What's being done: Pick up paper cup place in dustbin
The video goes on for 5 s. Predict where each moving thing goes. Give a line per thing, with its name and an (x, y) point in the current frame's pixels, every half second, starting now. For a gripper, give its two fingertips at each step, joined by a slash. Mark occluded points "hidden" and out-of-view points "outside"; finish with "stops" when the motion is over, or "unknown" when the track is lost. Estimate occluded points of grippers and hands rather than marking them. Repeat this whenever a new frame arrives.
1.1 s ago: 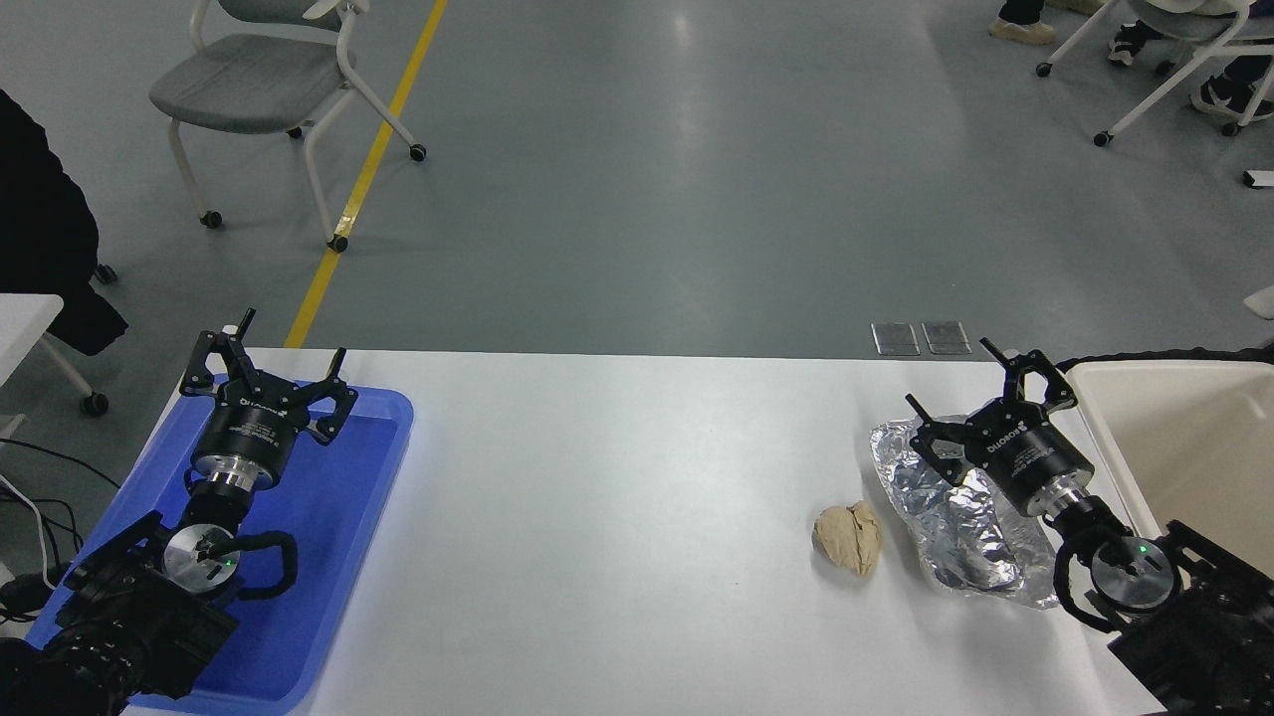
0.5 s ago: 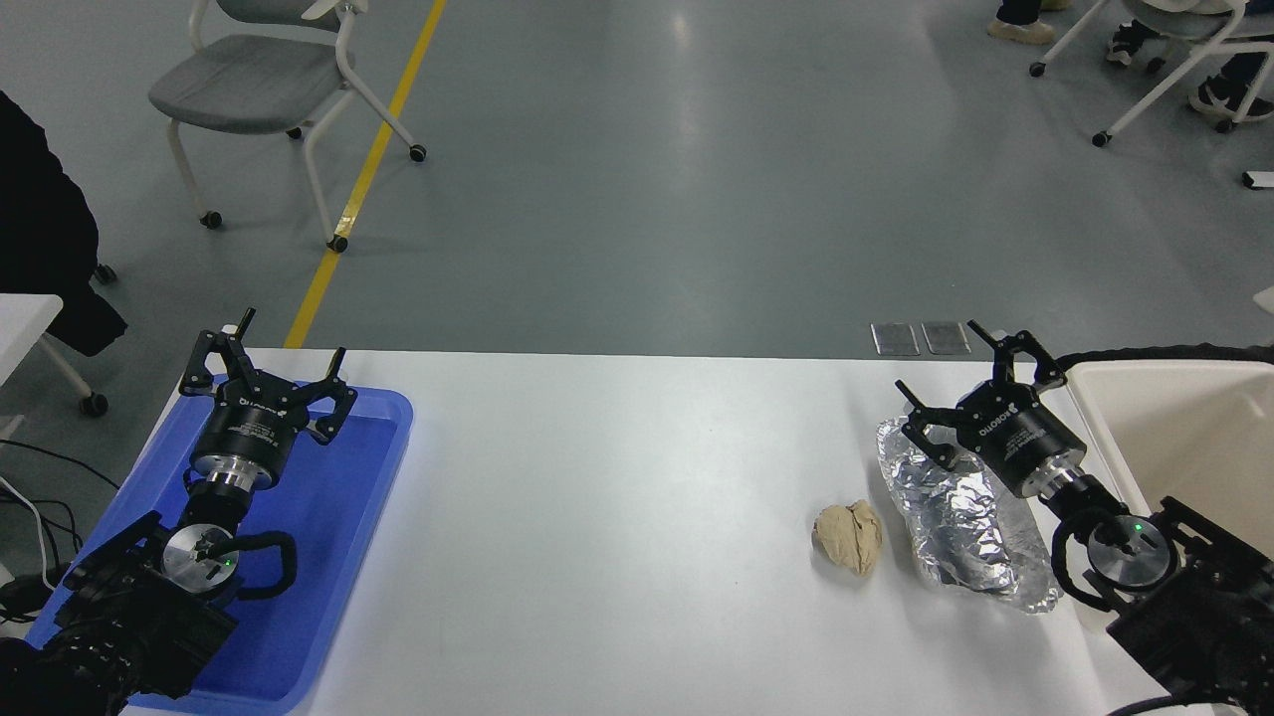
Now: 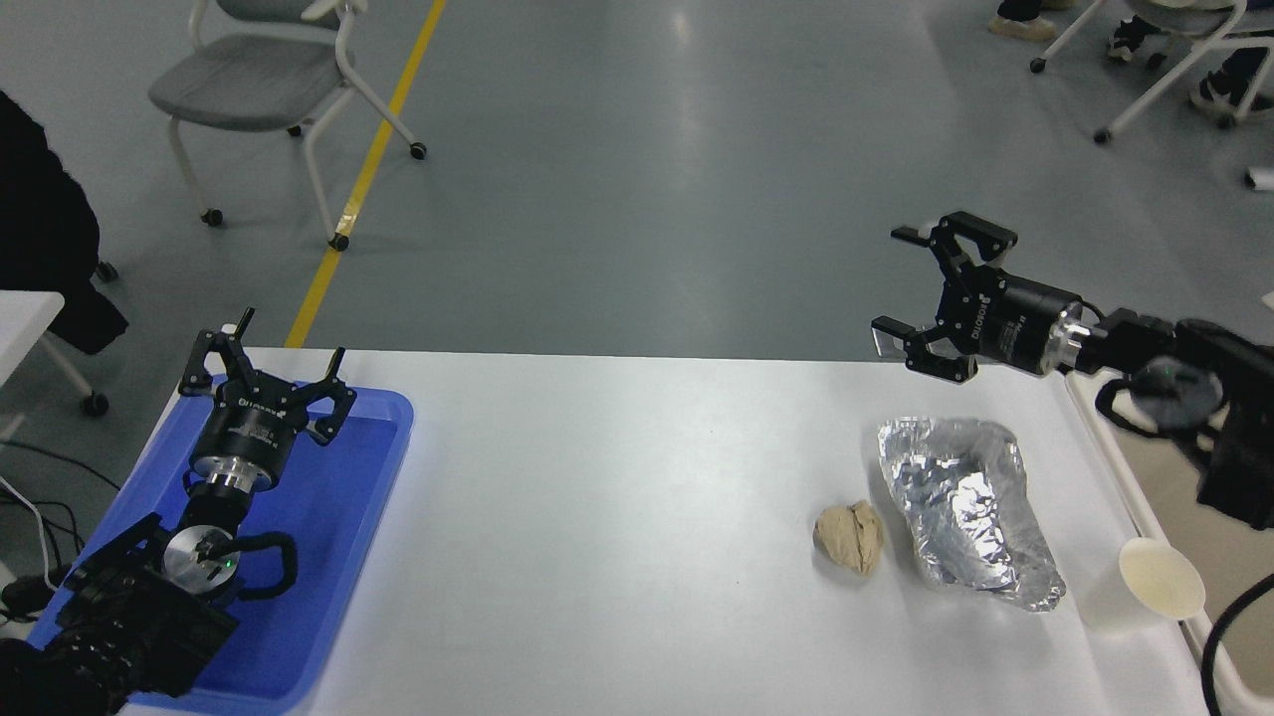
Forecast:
white paper cup: (1143, 591) (1143, 591) (1143, 591) (1143, 591) (1143, 591) (1143, 591) (1143, 591) (1143, 591) (1148, 592) (1161, 588) (1194, 506)
robot's right gripper: (892, 240)/(875, 322) (824, 301)/(878, 350) (933, 396)/(1024, 396) (1006, 427)/(1120, 430) (1092, 441)/(1219, 440) (1219, 517)/outside (1164, 544)/(1269, 546) (1164, 577)/(1265, 582) (1206, 594)/(1212, 595) (1204, 592)/(1204, 592) (1237, 496)/(1237, 496)

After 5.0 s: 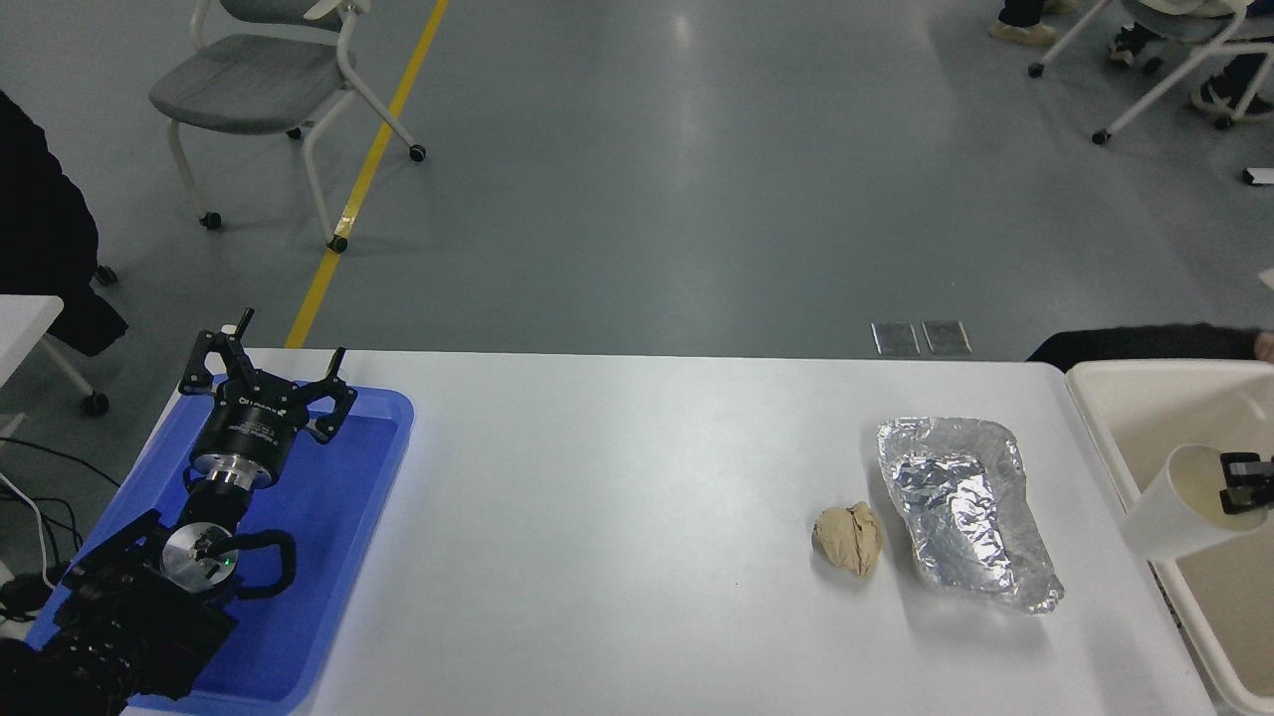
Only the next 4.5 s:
white paper cup: (1194, 503) (1218, 382) (1232, 306) hidden (1268, 465) (1223, 523) hidden hidden hidden hidden
robot's right gripper: (1238, 493)/(1238, 493) outside outside outside outside (1226, 519)/outside (1221, 503)/outside (1129, 406)/(1224, 416) (1002, 456)/(1099, 456) (932, 414)/(1041, 407)

